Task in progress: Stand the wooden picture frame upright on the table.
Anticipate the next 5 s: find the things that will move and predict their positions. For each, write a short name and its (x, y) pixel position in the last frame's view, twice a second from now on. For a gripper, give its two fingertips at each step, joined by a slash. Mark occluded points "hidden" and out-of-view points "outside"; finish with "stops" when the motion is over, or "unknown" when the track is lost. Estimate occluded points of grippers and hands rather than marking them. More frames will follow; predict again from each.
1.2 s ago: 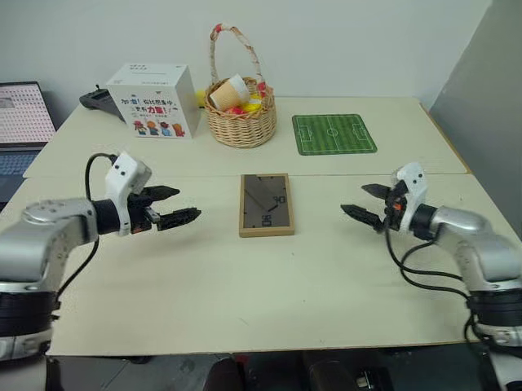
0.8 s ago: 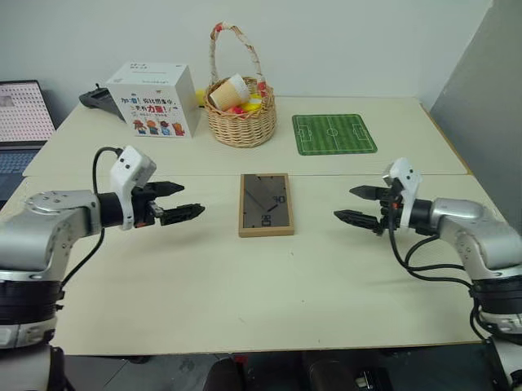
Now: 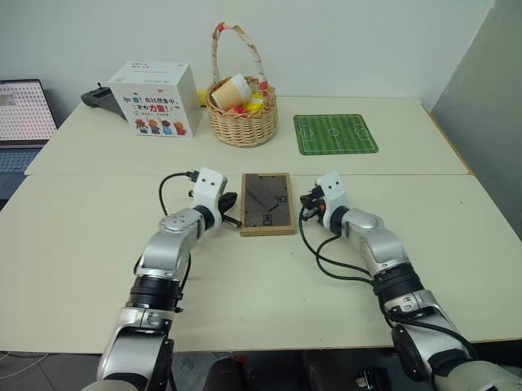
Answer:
wooden picture frame: (266, 204) (270, 230) (269, 251) (264, 257) (253, 260) (245, 260) (242, 237) (240, 209) (238, 215) (241, 225) (252, 229)
left gripper: (237, 195)/(241, 225) (240, 227)/(230, 263) (229, 258)/(218, 278) (220, 282)/(213, 287) (245, 276)/(237, 283) (253, 273)/(245, 280) (243, 256)/(237, 263) (241, 232)/(236, 240) (238, 238)/(233, 246) (240, 247)/(234, 254) (248, 250)/(241, 258)
right gripper: (300, 199)/(303, 218) (296, 223)/(309, 246) (300, 242)/(318, 268) (296, 247)/(315, 273) (282, 250)/(299, 276) (280, 246)/(295, 270) (280, 217)/(286, 234) (255, 184)/(244, 200) (256, 192)/(243, 219) (277, 210)/(276, 227) (280, 216)/(275, 204)

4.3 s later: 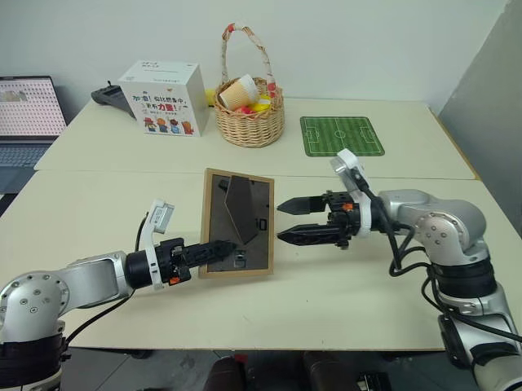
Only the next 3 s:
wooden picture frame: (237, 223) (248, 227) (258, 231) (255, 222) (251, 208) stops
left gripper: (237, 245)/(231, 253) (245, 249)/(238, 256) (253, 253)/(245, 260) (233, 243)/(237, 253) (206, 230)/(223, 243) (187, 223)/(214, 239) (184, 222)/(210, 240)
right gripper: (277, 208)/(277, 236) (279, 214)/(276, 213) (281, 220)/(275, 190) (276, 217)/(269, 206) (270, 215)/(263, 219) (271, 222)/(263, 237) (283, 223)/(271, 247)

